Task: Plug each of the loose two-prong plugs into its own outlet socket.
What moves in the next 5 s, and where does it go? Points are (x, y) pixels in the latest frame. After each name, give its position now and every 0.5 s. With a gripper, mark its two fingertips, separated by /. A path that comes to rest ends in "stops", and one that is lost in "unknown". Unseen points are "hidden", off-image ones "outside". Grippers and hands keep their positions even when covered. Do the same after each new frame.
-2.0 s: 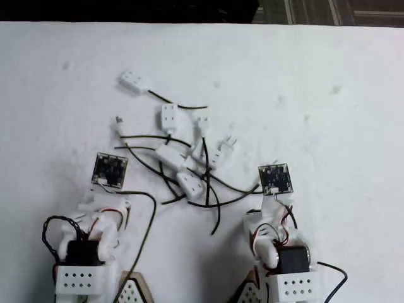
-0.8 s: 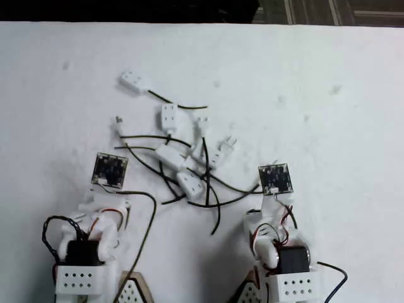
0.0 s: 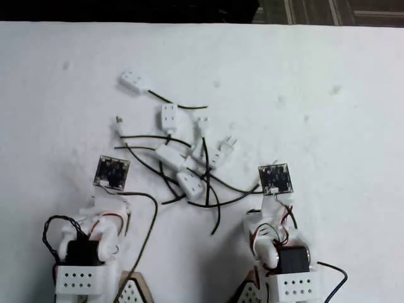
white socket block with black cord: (171, 157) (171, 157) (171, 157) (171, 157) hidden (173, 157) (172, 158) (165, 182) (156, 187) (146, 187) (140, 191)
left gripper: (113, 172)/(117, 173) (109, 159)/(116, 162) (123, 142)/(138, 152) (147, 123)/(162, 144) (168, 139)/(167, 164) (172, 148)/(170, 166) (169, 151)/(174, 166) (159, 175)/(168, 189) (150, 180)/(161, 194) (138, 178)/(151, 194) (117, 173)/(134, 190)

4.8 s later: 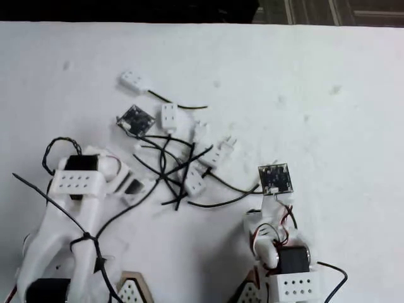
white two-prong plug with black cord: (200, 132) (200, 132) (200, 132) (200, 132) hidden hidden hidden hidden hidden (288, 179) hidden
left gripper: (129, 177)/(145, 198) (99, 166)/(116, 179) (91, 169)/(105, 175) (97, 176)/(107, 180) (99, 177)/(109, 181) stops
right gripper: (268, 182)/(273, 181) (276, 179)/(281, 178) (260, 173)/(266, 170) (228, 144)/(240, 137) (206, 130)/(223, 121) (191, 135)/(210, 127) (209, 128)/(226, 123) (228, 121)/(242, 118) (250, 135)/(264, 133) (274, 164)/(291, 159) (273, 178)/(281, 163)

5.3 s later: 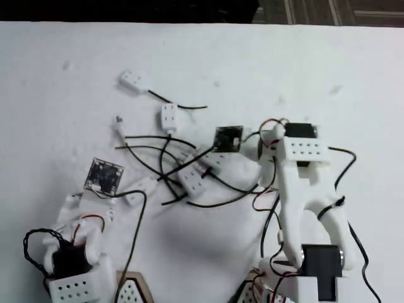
white socket block with black cord: (211, 157) (211, 157) (213, 157) (213, 144) (212, 132) (212, 125) stops
right gripper: (269, 184)/(270, 163) (266, 180)/(264, 162) (266, 175)/(264, 163) (267, 176)/(269, 166) (268, 177)/(274, 170) (269, 178)/(277, 173) (269, 180)/(278, 175) (269, 181)/(279, 178) (264, 179)/(275, 177) (256, 179)/(268, 175) (248, 181)/(260, 176)

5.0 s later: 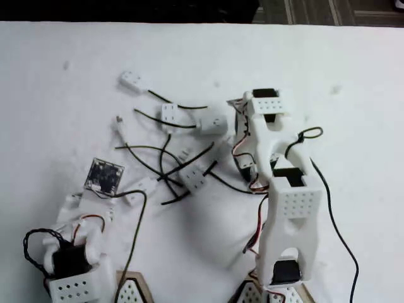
white two-prong plug with black cord: hidden hidden hidden hidden (172, 191) (161, 199) (160, 203) (155, 200) hidden hidden hidden
left gripper: (100, 178)/(109, 181) (100, 178)/(109, 181) (100, 178)/(109, 181) (91, 170)/(99, 172) (78, 158)/(84, 157) (117, 157)/(124, 156) (147, 166)/(152, 165) (94, 162)/(98, 162) (38, 169)/(42, 168) (32, 174)/(36, 173) (30, 175)/(35, 174)
right gripper: (248, 181)/(260, 176) (244, 183)/(256, 178) (240, 174)/(251, 167) (209, 179)/(219, 171) (173, 192)/(183, 183) (156, 203)/(165, 195) (156, 207)/(164, 198) (147, 203)/(157, 194) (131, 196)/(140, 187) (130, 192)/(140, 184) (128, 189)/(137, 181)

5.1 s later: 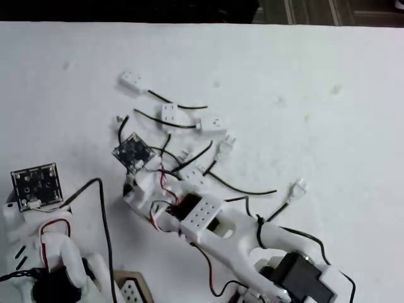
left gripper: (30, 175)/(35, 174) (30, 175)/(35, 174) (30, 175)/(35, 174) (30, 175)/(35, 174) (30, 175)/(35, 174) (34, 176)/(38, 175) (37, 177)/(41, 176) (39, 179)/(44, 178) (52, 177)/(56, 176) stops
right gripper: (128, 188)/(137, 180) (127, 190)/(137, 181) (127, 191)/(136, 183) (129, 193)/(139, 184) (129, 199)/(138, 189) (135, 194)/(143, 184) (159, 156)/(168, 147) (195, 97)/(206, 90) (227, 92)/(239, 88) (227, 99)/(241, 92) (227, 107)/(242, 95)

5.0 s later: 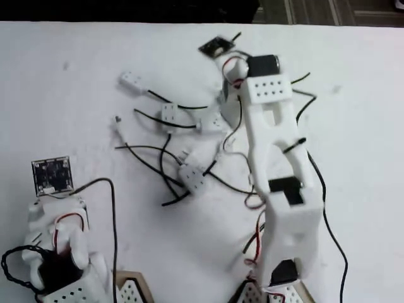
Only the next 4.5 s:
white two-prong plug with black cord: (191, 162) (200, 158) (208, 154) (215, 150) stops
left gripper: (54, 177)/(58, 176) (54, 177)/(58, 176) (54, 177)/(58, 176) (54, 177)/(58, 176) (54, 177)/(58, 176) (54, 177)/(58, 176) (59, 176)/(63, 176) (62, 175)/(66, 175) stops
right gripper: (227, 107)/(242, 95) (224, 127)/(238, 117) (222, 147)/(234, 139) (225, 165)/(236, 157) (250, 170)/(263, 163) (275, 176)/(290, 168) (288, 192)/(299, 177) (293, 198)/(297, 183) (291, 194)/(297, 183) (277, 190)/(288, 184)

